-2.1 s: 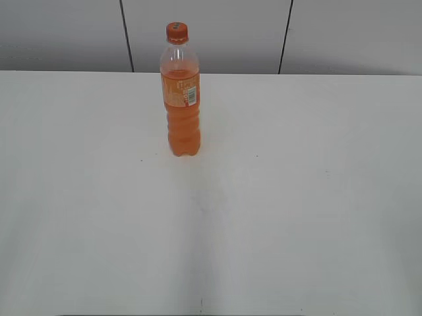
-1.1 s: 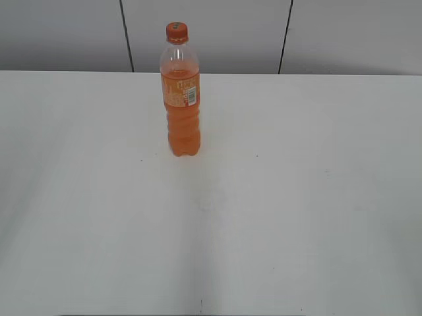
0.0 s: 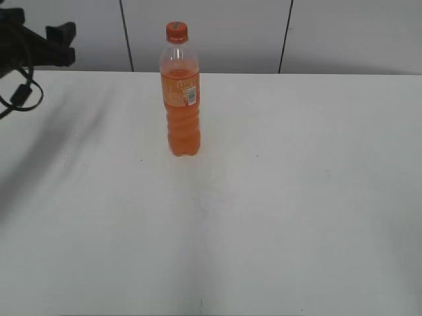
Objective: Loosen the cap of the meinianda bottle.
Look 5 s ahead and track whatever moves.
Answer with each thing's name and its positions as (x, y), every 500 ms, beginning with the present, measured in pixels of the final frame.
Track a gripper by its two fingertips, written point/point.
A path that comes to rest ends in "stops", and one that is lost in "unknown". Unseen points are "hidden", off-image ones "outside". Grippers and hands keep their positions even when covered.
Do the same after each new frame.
orange soda bottle: (181, 96) (181, 96) (181, 96) (181, 96) (181, 96) (181, 96) (182, 96) (197, 98) (222, 120) (241, 155) (234, 155)
robot's left gripper: (38, 22)/(71, 32) (88, 68)/(111, 79) (128, 102)/(142, 121) (158, 118)/(174, 135) (179, 113)/(194, 130) (184, 103)/(199, 118) (187, 106)/(198, 117) (201, 109)/(208, 125) (229, 147)/(234, 167) (242, 168)/(247, 188) (237, 170)/(241, 190)

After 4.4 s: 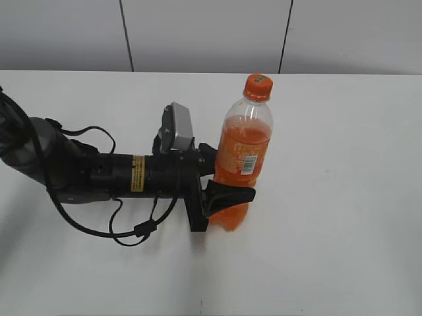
orange soda bottle: (242, 155) (236, 155) (229, 154) (228, 153) (228, 152) (228, 152) (227, 150) (227, 148) (229, 149) stops
robot's left gripper: (242, 168)/(247, 188) (239, 170)/(244, 190) (234, 170)/(238, 190) (233, 169)/(238, 188) (233, 169)/(238, 188) (233, 168)/(238, 188) (232, 165)/(238, 184) (232, 165)/(238, 184) (234, 166)/(239, 185) (234, 168)/(239, 188) (233, 164)/(239, 184)
robot's right gripper: outside outside outside outside outside outside (417, 31)/outside (342, 46)/(386, 55) (264, 74)/(307, 78) (229, 63)/(275, 64) (233, 65)/(278, 65)

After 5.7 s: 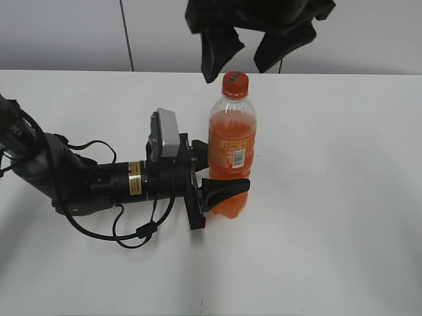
robot's right gripper: (210, 82)/(253, 74) (211, 88)/(252, 77) (216, 93)/(257, 81) (216, 99)/(256, 86) (221, 91)/(247, 82) (222, 94)/(240, 87) (221, 97)/(236, 87) (224, 101)/(228, 85) (220, 105)/(217, 88) (220, 106)/(217, 87) (203, 75)/(225, 46)

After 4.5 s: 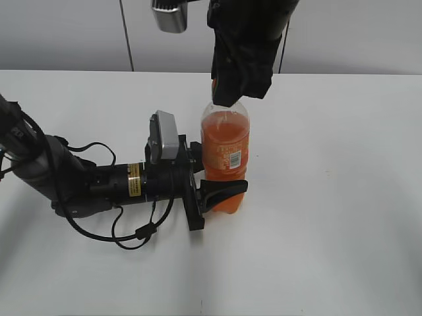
robot's right gripper: (220, 107)/(217, 87) (203, 72)/(227, 44) (206, 72)/(245, 56) (208, 81)/(247, 66) (206, 94)/(244, 78) (210, 101)/(244, 87) (219, 98)/(236, 90) (223, 101)/(232, 87) (229, 103)/(227, 86) (232, 103)/(223, 86) (234, 102)/(223, 86)

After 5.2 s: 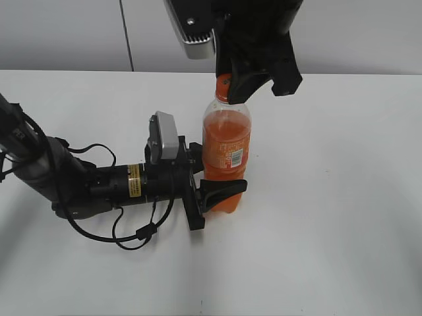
robot's right gripper: (234, 103)/(224, 85) (229, 100)/(228, 63) (209, 76)/(247, 59) (215, 102)/(252, 86) (215, 105)/(252, 88) (217, 102)/(246, 89) (223, 100)/(240, 91) (229, 104)/(234, 88) (235, 104)/(229, 87) (234, 105)/(220, 89) (235, 106)/(221, 89)

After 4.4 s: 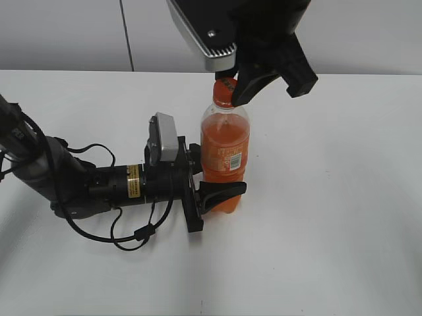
robot's right gripper: (234, 105)/(221, 89) (235, 105)/(220, 89) (232, 112)/(218, 78) (219, 67)/(246, 45) (214, 61)/(253, 52) (209, 87)/(243, 77) (217, 89)/(234, 83) (220, 92)/(232, 80) (227, 93)/(225, 76) (230, 93)/(221, 77) (229, 98)/(219, 74)

